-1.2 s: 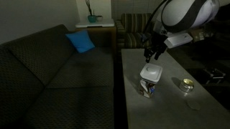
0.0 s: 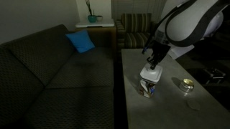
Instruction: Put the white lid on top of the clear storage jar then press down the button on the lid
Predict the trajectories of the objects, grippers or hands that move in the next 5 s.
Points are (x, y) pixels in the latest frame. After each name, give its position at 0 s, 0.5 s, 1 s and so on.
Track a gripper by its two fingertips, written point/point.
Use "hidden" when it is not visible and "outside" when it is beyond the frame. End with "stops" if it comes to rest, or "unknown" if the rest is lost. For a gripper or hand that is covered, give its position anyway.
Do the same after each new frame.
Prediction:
gripper: (152, 69)/(152, 69) (153, 72)/(153, 72) (152, 72)/(152, 72) (152, 72)/(152, 72) (152, 72)/(152, 72) (152, 72)/(152, 72) (152, 72)/(152, 72) (152, 71)/(152, 71) (154, 68)/(154, 69) (158, 64)/(158, 64) (160, 59)/(157, 62)

